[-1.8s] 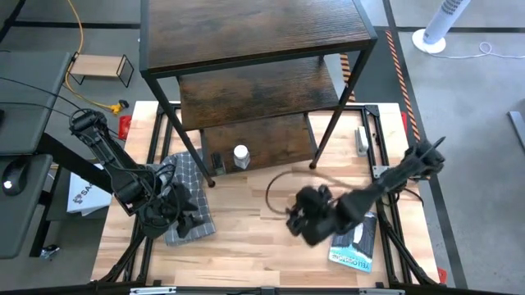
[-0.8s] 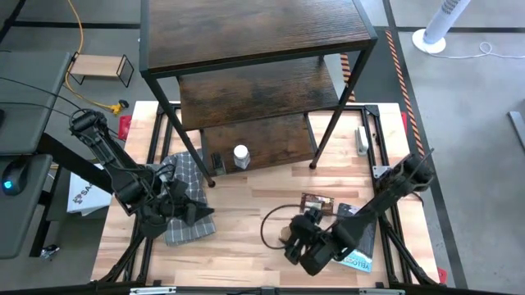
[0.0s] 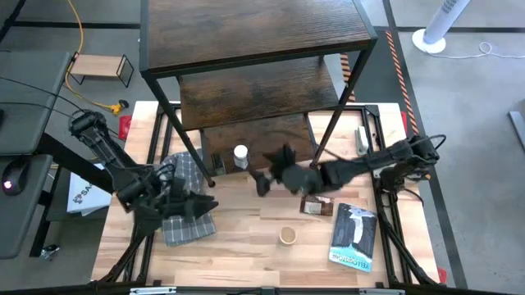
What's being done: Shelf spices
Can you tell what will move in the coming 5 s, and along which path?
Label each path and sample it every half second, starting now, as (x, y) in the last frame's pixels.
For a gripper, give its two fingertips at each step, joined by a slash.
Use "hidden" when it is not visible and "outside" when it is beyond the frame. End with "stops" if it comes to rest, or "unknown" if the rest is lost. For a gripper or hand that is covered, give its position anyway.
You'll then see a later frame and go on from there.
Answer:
white-capped spice jar: (241, 157) (242, 157) (265, 175) (289, 194) (313, 213) (309, 231) (313, 232) stops
robot's left gripper: (214, 199)/(218, 204) (207, 203)/(206, 210) (207, 203)/(206, 210) (207, 203)/(206, 211) (209, 198)/(210, 206) (214, 199)/(215, 206) (214, 197)/(216, 205) (218, 201)/(221, 209) (215, 179)/(216, 179) (219, 171)/(219, 171) (221, 163)/(221, 163)
robot's right gripper: (247, 168)/(261, 154) (239, 168)/(250, 150) (233, 165)/(244, 149) (241, 172)/(245, 163) (306, 219)/(313, 211) (302, 234)/(309, 227) (303, 235)/(314, 224) (315, 226)/(326, 215) (323, 209)/(334, 198) stops

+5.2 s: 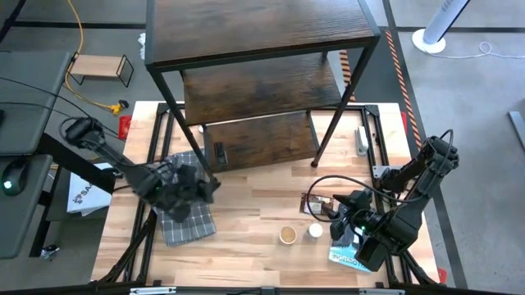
robot's left gripper: (221, 183)/(221, 183) (197, 172)/(197, 172) (185, 141)/(185, 141) (177, 136)/(177, 136) (179, 143)/(179, 143) (182, 143)/(182, 143) (190, 150)/(190, 150) (195, 143)/(195, 143) (208, 131)/(208, 131) (211, 143)/(211, 143) (215, 150)/(215, 150)
robot's right gripper: (322, 206)/(332, 196) (321, 207)/(331, 198) (320, 207)/(330, 198) (314, 205)/(325, 196) (311, 205)/(322, 195) (310, 207)/(321, 197) (307, 203)/(318, 194) stops

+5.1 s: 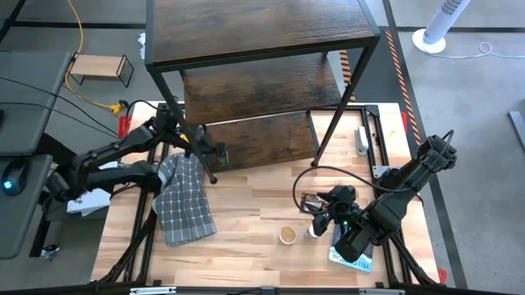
small dark spice jar: (222, 153) (227, 155) (232, 153) (227, 155) (230, 155) (233, 155) (235, 155) (235, 155) (237, 156) (244, 163) (258, 178)
three-tier wooden shelf: (261, 80) (261, 80) (261, 80) (261, 80) (263, 80) (264, 80) (266, 80) (266, 80) (267, 81) (275, 85) (285, 94)
robot's left gripper: (217, 151)/(217, 151) (222, 157)/(222, 157) (227, 153)/(227, 153) (222, 156)/(222, 156) (229, 156)/(229, 156) (225, 148)/(225, 148) (202, 148)/(202, 148) (183, 155)/(183, 155) (201, 155)/(201, 155) (216, 167)/(216, 167) (242, 192)/(242, 192)
robot's right gripper: (306, 203)/(316, 194) (306, 203)/(316, 194) (305, 203)/(316, 194) (305, 203)/(316, 194) (304, 200)/(315, 191) (304, 200)/(315, 191) (296, 206)/(306, 196) (288, 193)/(294, 187) (295, 199)/(295, 199) stops

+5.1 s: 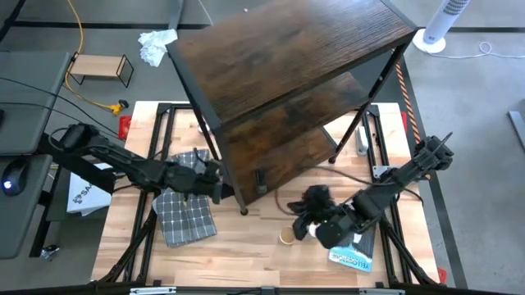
small dark spice jar: (261, 181) (261, 181) (261, 181) (264, 181) (271, 181) (303, 206) hidden (290, 214) stops
robot's left gripper: (244, 190)/(244, 190) (219, 164)/(219, 164) (211, 176)/(211, 176) (212, 175)/(212, 175) (213, 168)/(213, 168) (216, 171)/(216, 171) (215, 178)/(215, 178) (215, 175)/(215, 175) (211, 190)/(211, 190) (214, 213)/(214, 213) (239, 213)/(239, 213)
robot's right gripper: (287, 205)/(288, 204) (271, 220)/(279, 207) (256, 195)/(269, 188) (254, 181)/(267, 174) (267, 178)/(271, 175) (308, 212)/(312, 208) (297, 205)/(301, 203) (289, 202)/(297, 198) (298, 196)/(305, 191) (320, 179)/(320, 179) (320, 178)/(320, 178)

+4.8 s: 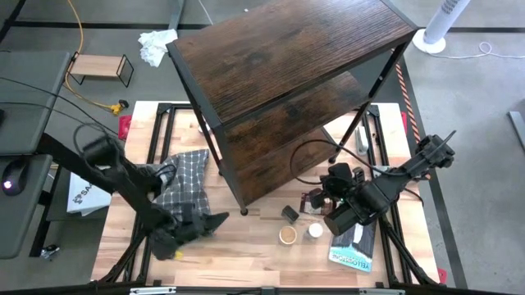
three-tier wooden shelf: (287, 96) (287, 96) (282, 87) (274, 77) stops
robot's left gripper: (229, 214)/(229, 214) (247, 205)/(247, 205) (233, 182)/(233, 182) (212, 152)/(212, 152) (216, 185)/(216, 185) (221, 201)/(221, 201) (230, 178)/(233, 183) (235, 156)/(240, 162) (235, 156)/(240, 164) (236, 172)/(239, 183) (238, 175)/(239, 186)
robot's right gripper: (320, 177)/(320, 177) (320, 182)/(320, 182) (319, 185)/(319, 185) (319, 188)/(319, 188) (315, 207)/(315, 207) (316, 218)/(319, 212) (303, 203)/(314, 190) (307, 200)/(312, 184) (303, 213)/(309, 198) (293, 216)/(299, 203) (298, 226)/(301, 210)

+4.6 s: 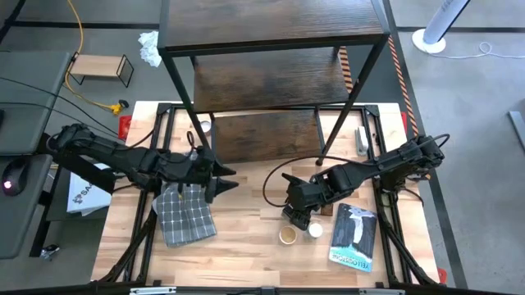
robot's left gripper: (236, 173)/(239, 183) (237, 176)/(239, 187) (235, 196)/(236, 209) stops
robot's right gripper: (293, 217)/(300, 204) (298, 226)/(301, 210) (289, 241)/(288, 223) (285, 242)/(285, 225) (284, 241)/(283, 224) (283, 241)/(283, 223) (283, 243)/(285, 226) (278, 240)/(282, 223) (275, 244)/(278, 227) (282, 245)/(287, 222) (280, 243)/(285, 220)

